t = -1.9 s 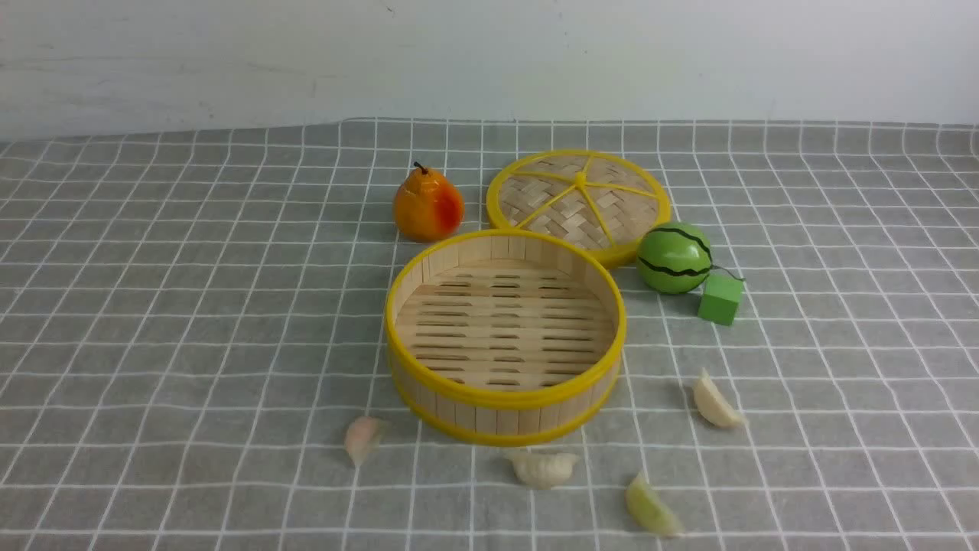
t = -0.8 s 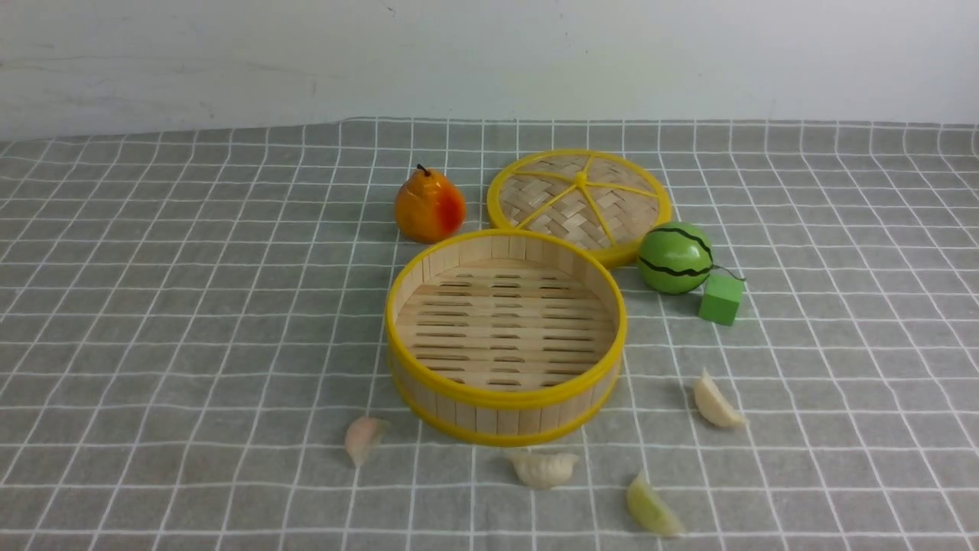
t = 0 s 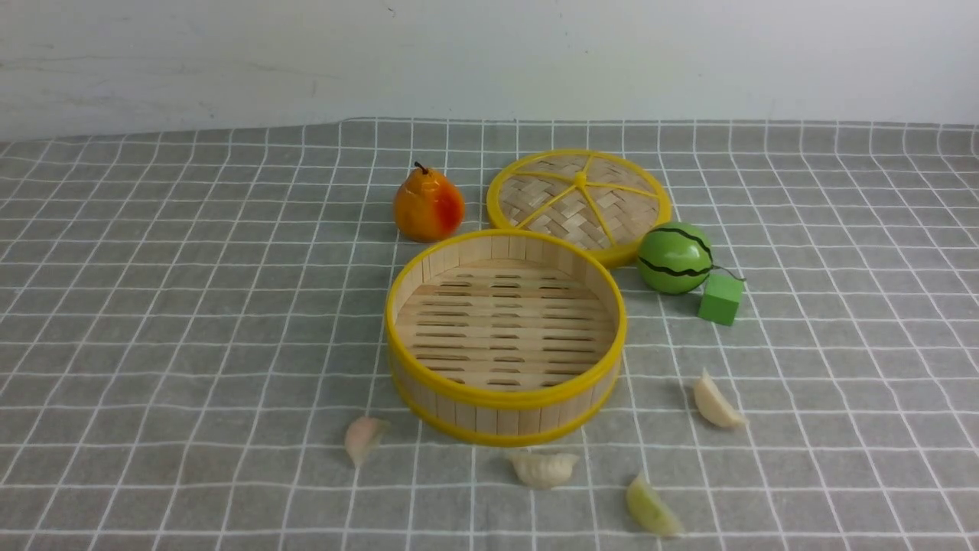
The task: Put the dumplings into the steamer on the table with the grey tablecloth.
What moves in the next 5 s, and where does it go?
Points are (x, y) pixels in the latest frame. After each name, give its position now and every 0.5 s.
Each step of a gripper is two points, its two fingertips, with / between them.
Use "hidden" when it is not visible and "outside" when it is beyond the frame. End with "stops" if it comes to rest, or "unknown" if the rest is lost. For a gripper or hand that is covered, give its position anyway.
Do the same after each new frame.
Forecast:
pink dumpling: (363, 439) (363, 439) (363, 439) (363, 439) (363, 439) (363, 439) (360, 440) (344, 453) (431, 280) (482, 300) (479, 312)
robot's left gripper: outside outside outside/(77, 546) (110, 525)/(110, 525) (202, 471)/(203, 471) (310, 407)/(366, 434) (343, 426)/(395, 454) (362, 432)/(381, 440) (427, 262)/(449, 269) (484, 287)/(502, 291) (458, 279)/(508, 287)
robot's right gripper: outside outside outside outside (839, 537)/(839, 536) (825, 532)/(826, 531) (826, 530)/(828, 528) (826, 531)/(828, 528) (822, 521)/(825, 518) (821, 525)/(826, 521) (819, 517)/(824, 512)

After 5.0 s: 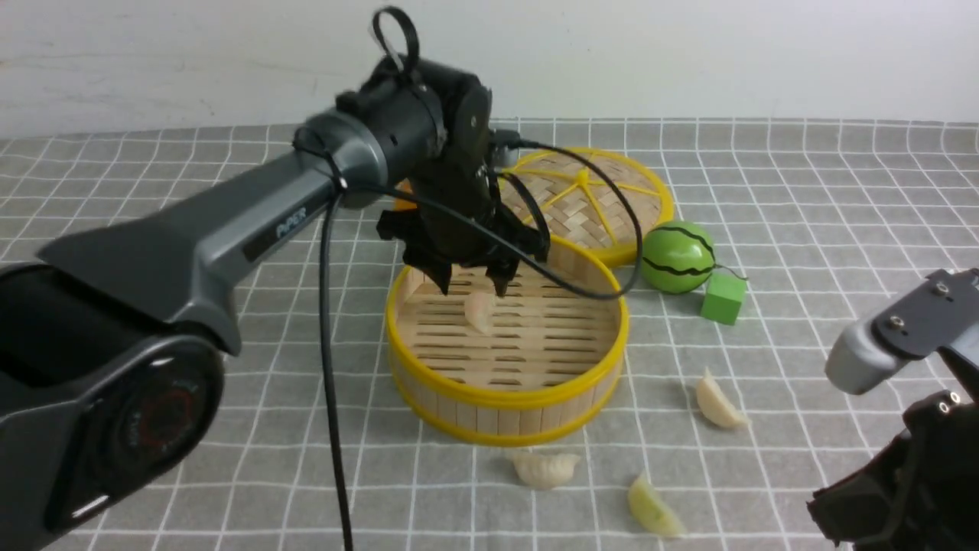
white dumpling: (543, 468) (543, 468) (543, 468) (543, 468) (543, 468) (543, 468) (540, 482) (508, 320) hidden (537, 292) (537, 292)
robot's left gripper: (458, 279)/(508, 287) (371, 2)/(413, 4) (148, 273)/(148, 273) (42, 543)/(42, 543) (51, 533)/(51, 533) (51, 532)/(51, 532) (51, 533)/(51, 533) (49, 535)/(50, 535) (56, 528)/(58, 529) (56, 534)/(58, 535) (52, 542)/(56, 543)
robot's right gripper: (819, 517)/(824, 512) (743, 473)/(746, 466) (644, 474)/(648, 460) (579, 496)/(585, 440) (548, 498)/(555, 438) (546, 507)/(553, 447) (558, 506)/(561, 488) (524, 366)/(535, 352) (525, 298)/(539, 292) (527, 306)/(568, 292) (606, 199)/(663, 175)

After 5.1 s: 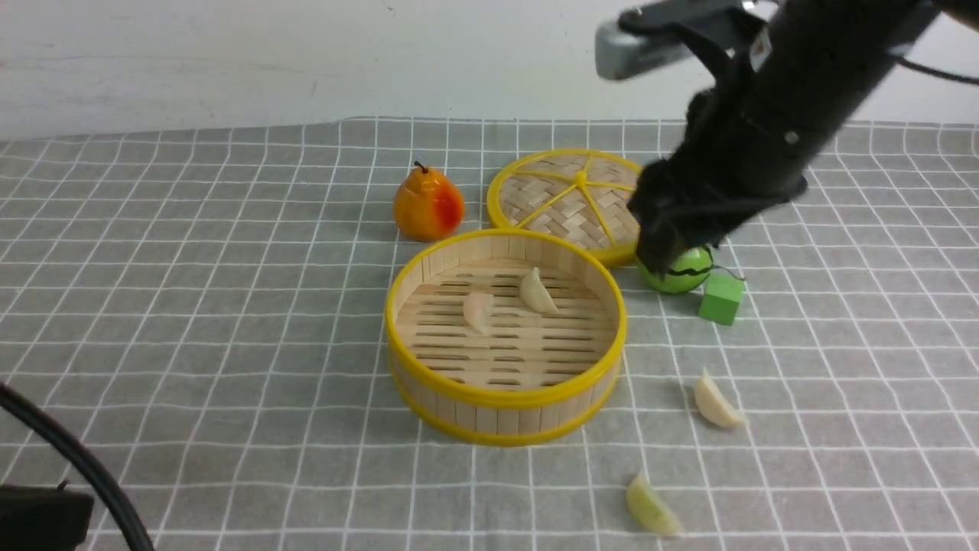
green dumpling: (653, 508) (653, 508) (632, 450) (611, 393) (506, 354) (480, 350) stops
white dumpling: (717, 403) hidden hidden (717, 403) (717, 403) (717, 403) (717, 403) (718, 404) (711, 388) (692, 340) (584, 323)
robot's left gripper: (66, 513)/(70, 514) (109, 443)/(114, 445) (108, 443)/(115, 445) (101, 441)/(109, 444) (98, 442)/(108, 446) (92, 456)/(104, 461) (90, 457)/(105, 462) (89, 456)/(106, 463) (90, 459)/(107, 465) (89, 470)/(107, 477) (88, 470)/(108, 478)
robot's right gripper: (652, 263)/(704, 238) (651, 482)/(698, 451) (621, 521)/(673, 485) (621, 456)/(642, 441) (482, 333)/(502, 321) (456, 362)/(503, 329) (594, 257)/(644, 221) (692, 409)/(740, 384) (689, 403)/(734, 384) (703, 401)/(729, 390) (536, 306)/(561, 292)

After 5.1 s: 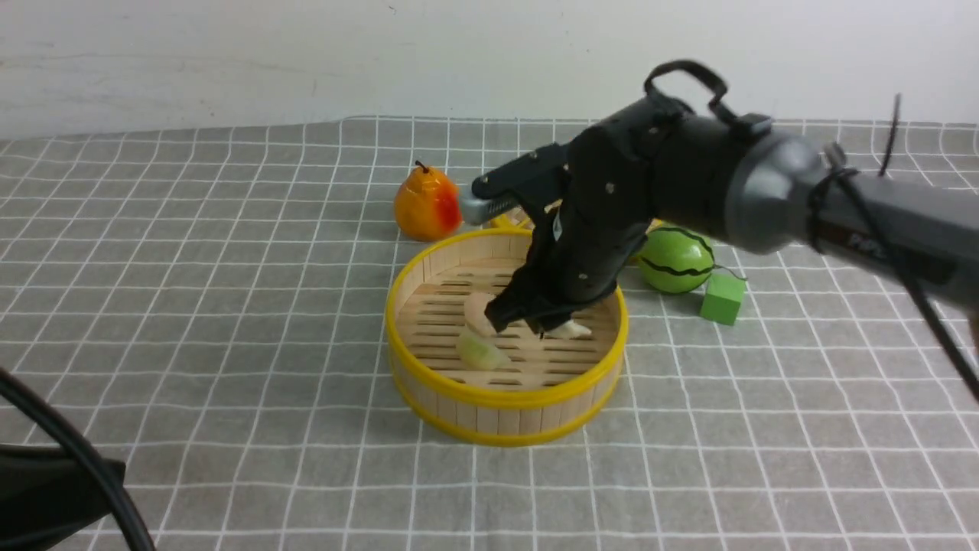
white dumpling: (561, 323) (553, 341) stops
robot's left gripper: (88, 470)/(108, 478) (67, 482)/(88, 490) outside outside outside outside outside outside outside outside outside
robot's right gripper: (533, 321)/(557, 307) (528, 342)/(571, 319) (595, 241)/(596, 241) (795, 251)/(796, 250) (855, 258)/(857, 257) (850, 289)/(852, 287) outside outside stops

